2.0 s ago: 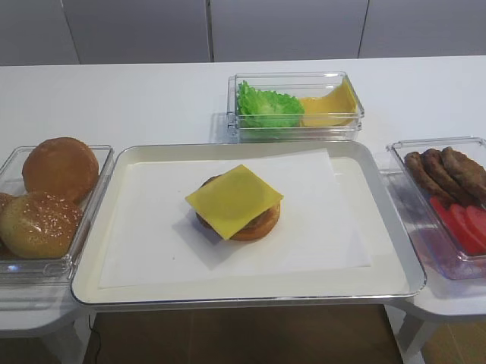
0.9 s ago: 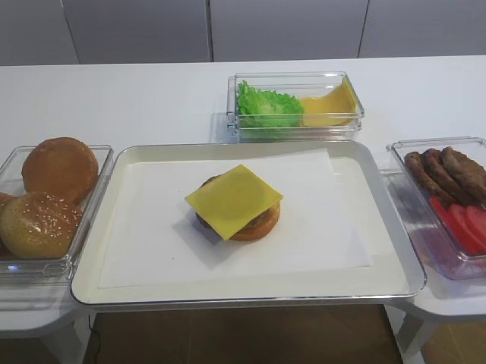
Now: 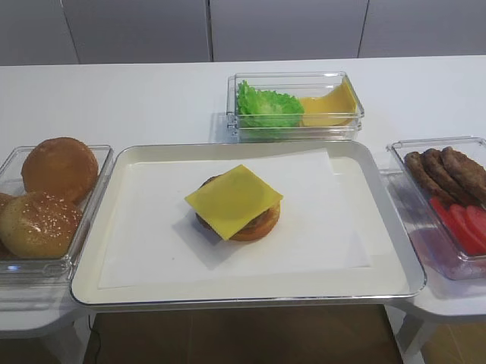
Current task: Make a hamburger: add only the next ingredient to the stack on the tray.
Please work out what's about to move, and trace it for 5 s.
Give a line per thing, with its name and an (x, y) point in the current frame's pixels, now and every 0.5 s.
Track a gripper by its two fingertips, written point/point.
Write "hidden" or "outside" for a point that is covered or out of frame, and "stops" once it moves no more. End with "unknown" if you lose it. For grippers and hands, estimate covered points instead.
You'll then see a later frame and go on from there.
sesame top bun: (3, 223) (3, 223) (3, 223) (3, 223) (3, 223) (3, 223) (3, 223) (3, 220) (1, 197) (4, 142) (76, 111)
robot's left gripper: outside outside outside outside outside outside outside outside outside outside (45, 89)/(49, 86)

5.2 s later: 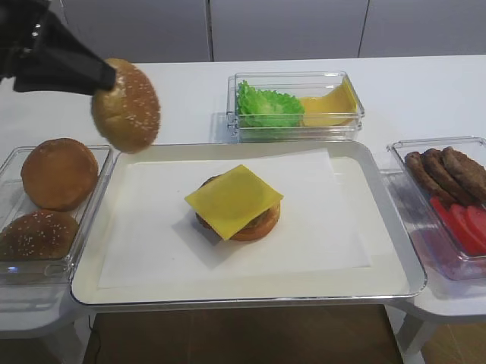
sesame top bun: (126, 105) (228, 121) (246, 137) (243, 152) (241, 156) (240, 159) (242, 157) (246, 169) (245, 172) (242, 175) (240, 175)
robot's left gripper: (111, 86)/(115, 83) (225, 107)/(229, 104) (233, 119)/(237, 115) (234, 134)/(237, 130) (230, 142)/(233, 138) (226, 140)/(228, 136) (227, 137)/(230, 133) (231, 149)/(234, 145) (225, 160)/(228, 156) (221, 161)/(224, 157) (219, 161)/(222, 158)

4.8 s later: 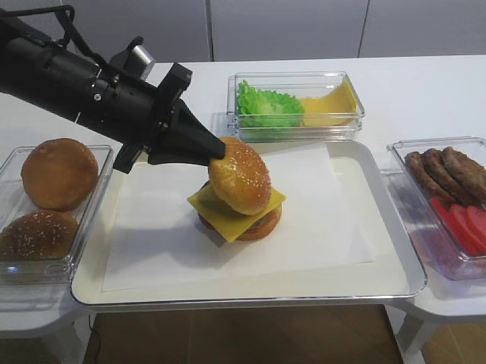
sesame top bun: (240, 175) (239, 175) (241, 180) (236, 184) (238, 184) (248, 190) (254, 193) stops
robot's left gripper: (219, 161)/(222, 158) (219, 161)/(222, 158) (209, 173)/(223, 160) (203, 178)/(225, 157) (203, 175)/(232, 149) (213, 182)/(244, 158) (209, 182)/(240, 158) (105, 160)/(145, 156) outside/(33, 163) outside outside

